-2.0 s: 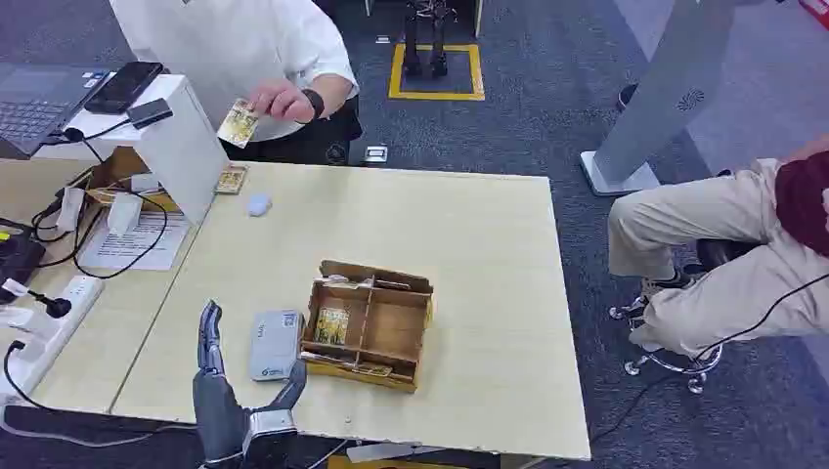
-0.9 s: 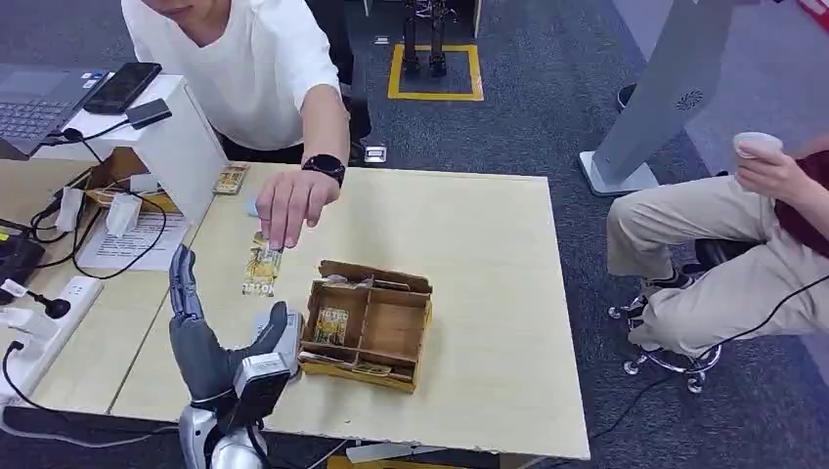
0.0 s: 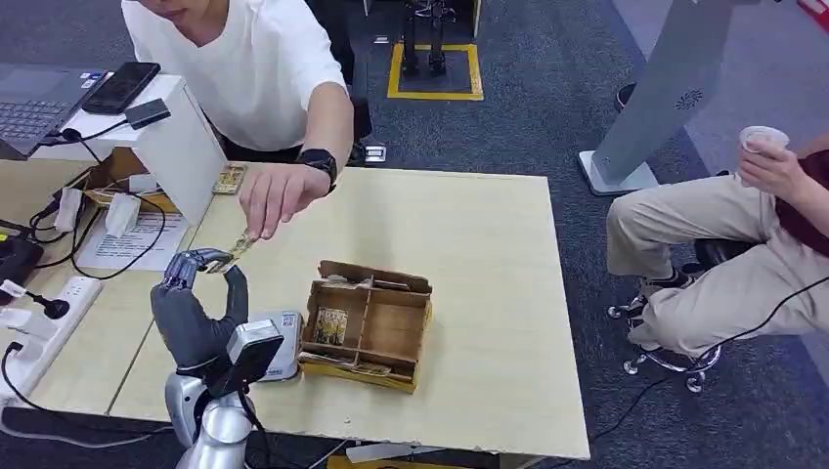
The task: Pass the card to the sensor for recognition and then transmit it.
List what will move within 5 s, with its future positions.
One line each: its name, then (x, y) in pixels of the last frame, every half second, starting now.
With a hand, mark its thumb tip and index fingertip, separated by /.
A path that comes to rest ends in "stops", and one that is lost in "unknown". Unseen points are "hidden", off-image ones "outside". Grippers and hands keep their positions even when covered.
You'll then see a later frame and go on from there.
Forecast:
yellow printed card: (233, 253) (238, 253) (238, 262) (237, 272) (239, 281) (242, 289) (245, 299) (257, 326) (262, 334) (262, 334) (253, 325)
white handheld item: (763, 150) (768, 152) (747, 181) (725, 211) (710, 233) (704, 241) (701, 249) (698, 251) (701, 244) (710, 227) (727, 184)
robot hand: (229, 268)/(231, 257) (227, 264)/(229, 255) (230, 271)/(231, 262) (233, 278)/(233, 269) (236, 286)/(236, 276) (240, 293)/(239, 283) (242, 303)/(241, 293) (254, 329)/(253, 319) (263, 342)/(262, 332) (263, 342)/(262, 332) (251, 328)/(246, 317)
human hand on the left: (250, 222)/(253, 237) (260, 225)/(233, 215) (285, 237)/(267, 236) (310, 249)/(301, 256) (323, 260)/(322, 271) (317, 268)/(324, 277) (312, 276)/(325, 281) (312, 277)/(325, 281) (312, 277)/(325, 281) (312, 277)/(325, 281) (295, 258)/(302, 269)
human hand on the right: (751, 140)/(742, 152) (755, 143)/(746, 153) (736, 174)/(726, 183) (717, 205)/(706, 213) (705, 227)/(693, 234) (701, 234)/(690, 243) (700, 242)/(688, 251) (697, 245)/(685, 257) (699, 238)/(687, 247) (703, 220)/(692, 224) (716, 178)/(707, 183)

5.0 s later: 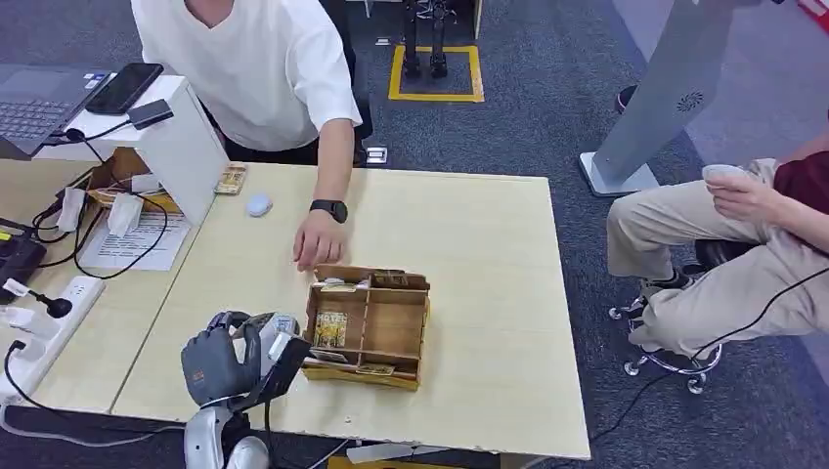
yellow printed card: (253, 325) (250, 294) (227, 231) (285, 198) (308, 192) stops
white handheld item: (727, 184) (701, 154) (696, 135) (749, 136) (810, 167) (800, 171) (792, 175) (790, 173) (793, 171) (784, 171) (771, 172)
robot hand: (251, 328)/(246, 317) (245, 297)/(241, 288) (224, 234)/(214, 224) (237, 218)/(180, 170) (254, 233)/(174, 176) (278, 283)/(233, 229) (291, 322)/(275, 269) (268, 313)/(254, 253) (288, 304)/(281, 237) (316, 318)/(330, 252) (322, 323)/(342, 258)
human hand on the left: (295, 258)/(302, 269) (250, 240)/(285, 255) (245, 219)/(240, 232) (285, 188)/(280, 190) (299, 178)/(303, 193) (298, 178)/(301, 193) (298, 178)/(299, 193) (299, 177)/(302, 194) (307, 179)/(318, 200) stops
human hand on the right: (716, 178)/(707, 183) (690, 143)/(679, 150) (705, 118)/(671, 130) (745, 124)/(724, 128) (804, 154)/(785, 170) (800, 152)/(778, 160) (795, 150)/(772, 153) (788, 149)/(765, 153) (786, 148)/(762, 154) (776, 150)/(753, 157) (763, 152)/(741, 160)

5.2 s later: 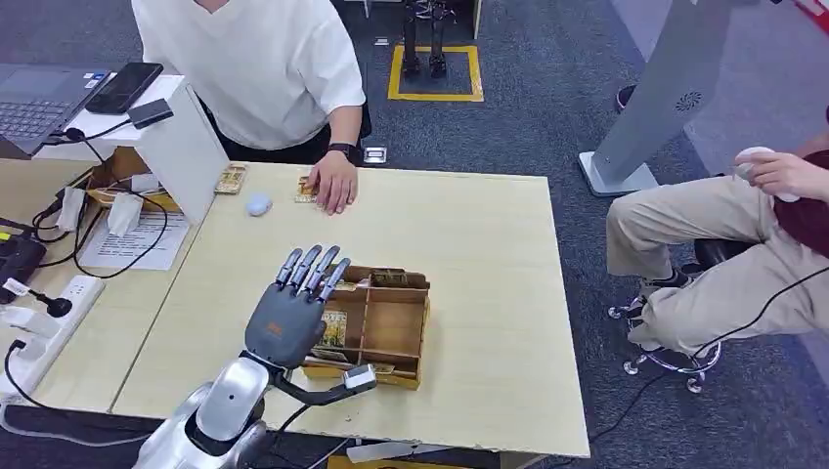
white handheld item: (765, 172) (752, 173) (746, 169) (742, 161) (727, 155) (715, 156) (711, 156) (710, 155) (710, 155) (712, 152) (720, 151)
robot hand: (324, 325)/(347, 260) (331, 328)/(353, 261) (342, 334)/(365, 267) (348, 328)/(365, 258) (354, 322)/(366, 248) (357, 314)/(367, 241) (357, 306)/(366, 244) (355, 301)/(363, 254) (354, 295)/(360, 265) (355, 298)/(356, 254) (356, 304)/(351, 233)
human hand on the left: (310, 185)/(320, 205) (309, 186)/(320, 205) (308, 187)/(320, 205) (309, 186)/(320, 205) (299, 202)/(310, 223) (297, 245)/(310, 258) (301, 266)/(317, 274) (303, 266)/(322, 275) stops
human hand on the right: (758, 153)/(736, 161) (745, 157)/(723, 163) (740, 154)/(718, 160) (739, 146)/(716, 153) (727, 140)/(703, 147) (716, 141)/(692, 147) (712, 141)/(689, 147) (712, 141)/(688, 146) (711, 140)/(688, 145) (714, 138)/(690, 143) (722, 137)/(698, 140)

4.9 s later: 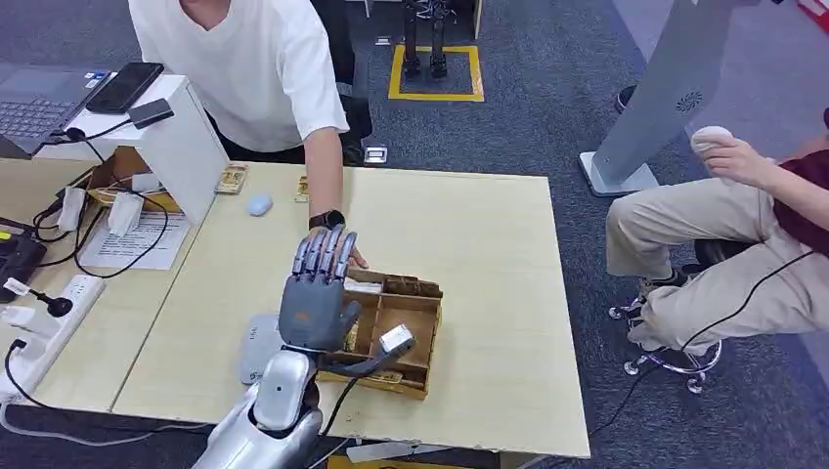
white handheld item: (715, 150) (738, 155) (777, 189) (792, 208) (802, 224) (804, 222) (806, 220) (805, 215) (805, 209) (804, 203) (776, 192)
robot hand: (358, 304)/(352, 233) (350, 302)/(343, 232) (354, 316)/(351, 251) (331, 336)/(327, 274) (302, 358)/(295, 298) (293, 378)/(298, 320) (284, 398)/(301, 342) (297, 404)/(313, 346) (310, 411)/(326, 350) (324, 417)/(338, 354) (326, 410)/(341, 348)
human hand on the left: (308, 266)/(328, 277) (308, 266)/(328, 277) (316, 265)/(333, 277) (358, 268)/(366, 280) (408, 273)/(405, 284) (372, 282)/(374, 304) (335, 290)/(343, 325) (329, 286)/(342, 311) (323, 282)/(340, 297) (316, 279)/(338, 282) (333, 282)/(349, 288)
human hand on the right: (718, 136)/(693, 140) (741, 140)/(718, 143) (781, 169)/(758, 173) (793, 189)/(771, 195) (799, 207)/(777, 215) (801, 204)/(778, 211) (803, 201)/(780, 207) (803, 195)/(780, 201) (803, 190)/(780, 195) (803, 184)/(780, 189) (778, 173)/(754, 178)

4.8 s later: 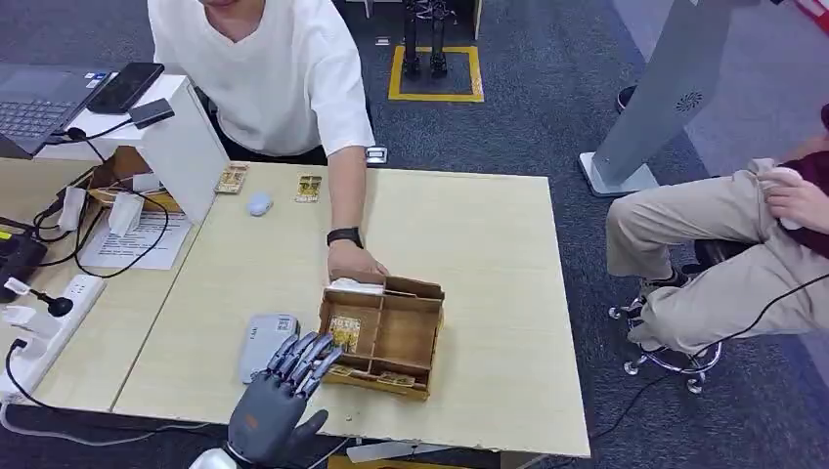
divided cardboard box: (380, 334) (382, 341) (382, 341) (385, 341) (391, 341) (394, 343) (395, 347) (395, 349) (395, 349) (395, 349) (391, 336)
yellow hotel card: (343, 337) (346, 339) (346, 339) (350, 339) (356, 337) (357, 341) (357, 349) (358, 352) (358, 352) (358, 352) (354, 341)
white handheld item: (785, 194) (763, 188) (756, 188) (756, 188) (754, 188) (755, 188) (757, 188) (759, 187) (758, 189) (750, 204) (744, 214)
robot hand: (325, 413)/(339, 350) (328, 405)/(345, 346) (346, 376)/(365, 325) (354, 378)/(374, 332) (356, 376)/(369, 348) (355, 374)/(364, 357) (355, 374)/(363, 358) (355, 376)/(364, 361) (354, 376)/(362, 360) (365, 374)/(376, 335) (346, 373)/(358, 320)
human hand on the left: (332, 281)/(347, 286) (334, 282)/(351, 290) (334, 282)/(351, 290) (336, 283)/(354, 289) (341, 286)/(360, 287) (342, 288)/(363, 287) (342, 288)/(367, 289) (342, 289)/(370, 290) (341, 290)/(368, 290) (333, 283)/(364, 278) (338, 277)/(355, 281)
human hand on the right: (786, 175)/(762, 179) (765, 171)/(742, 176) (758, 171)/(734, 178) (757, 171)/(734, 178) (756, 171)/(732, 178) (756, 171)/(733, 178) (759, 170)/(736, 178) (761, 169)/(738, 177) (760, 172)/(736, 178) (752, 186)/(729, 189) (744, 196)/(720, 201)

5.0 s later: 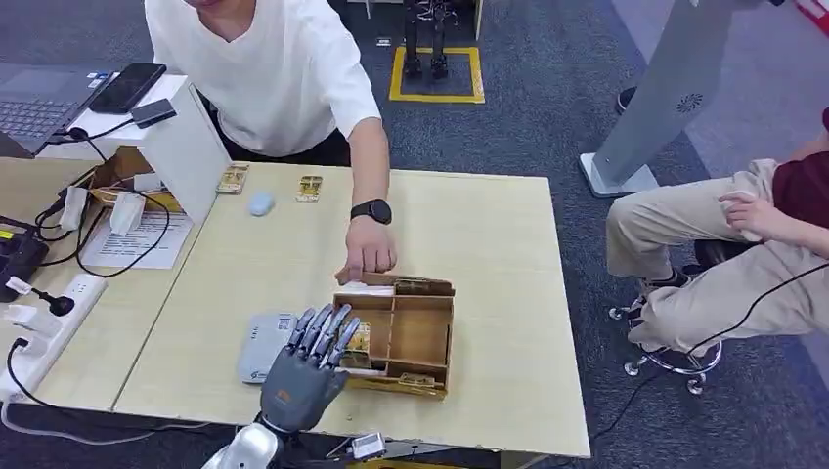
divided cardboard box: (391, 336) (392, 329) (392, 329) (392, 331) (391, 332) (389, 333) (386, 336) (380, 336) (374, 330) stops
robot hand: (346, 373)/(358, 320) (350, 367)/(364, 312) (351, 365)/(369, 314) (354, 373)/(368, 345) (358, 377)/(368, 364) (358, 380)/(368, 368) (356, 383)/(367, 372) (353, 384)/(364, 373) (352, 383)/(363, 371) (349, 380)/(362, 360) (341, 375)/(351, 335)
human hand on the left: (338, 277)/(355, 281) (341, 269)/(364, 269) (342, 275)/(361, 279) (342, 275)/(363, 279) (342, 276)/(364, 280) (343, 277)/(367, 280) (347, 278)/(366, 287) (350, 281)/(361, 301) (342, 285)/(359, 307) (339, 284)/(356, 303) (339, 274)/(354, 295)

